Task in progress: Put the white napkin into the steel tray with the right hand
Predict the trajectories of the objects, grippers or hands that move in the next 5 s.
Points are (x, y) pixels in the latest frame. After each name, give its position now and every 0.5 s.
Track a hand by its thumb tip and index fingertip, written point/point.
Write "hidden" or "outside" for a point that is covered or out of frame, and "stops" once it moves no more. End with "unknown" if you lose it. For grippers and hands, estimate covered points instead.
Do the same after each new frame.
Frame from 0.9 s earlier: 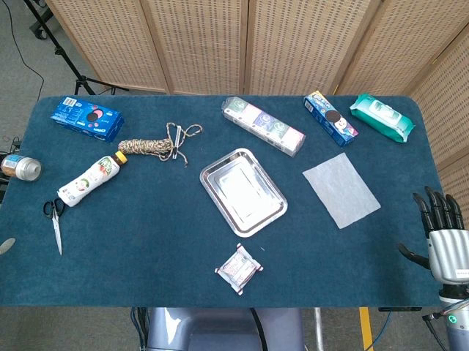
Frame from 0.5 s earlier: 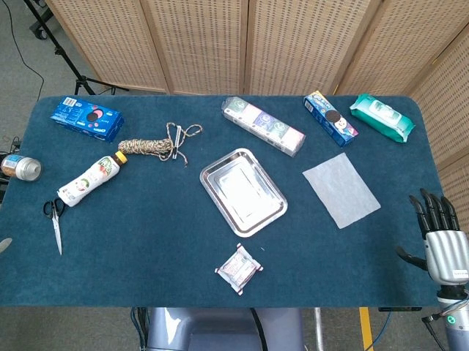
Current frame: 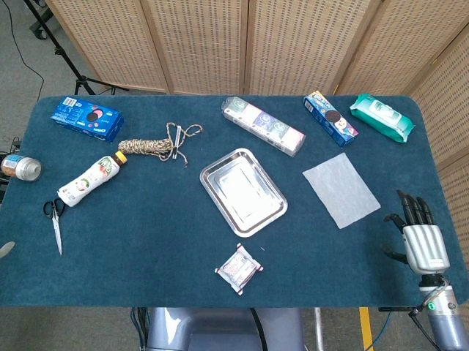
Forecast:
white napkin: (342, 190) (342, 190) (342, 190) (342, 190) (342, 190) (342, 190) (343, 188) (335, 183) (312, 175) (279, 161) (264, 176)
right robot hand: (383, 247)/(385, 219) (354, 226)/(352, 214) (347, 227)/(344, 217) (342, 229)/(339, 218) (341, 229)/(338, 216) (340, 226)/(339, 213) (341, 221)/(341, 213) (338, 214)/(338, 209) (316, 200)/(316, 194) (278, 176)/(277, 169) (267, 198)/(266, 192)

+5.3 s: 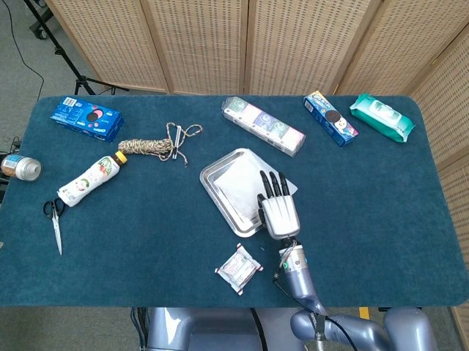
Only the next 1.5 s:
white napkin: (255, 186) (249, 190) (245, 191) (243, 192)
right robot hand: (261, 212)/(260, 206) (251, 217)/(251, 212) (246, 228)/(245, 199) (238, 235)/(235, 191)

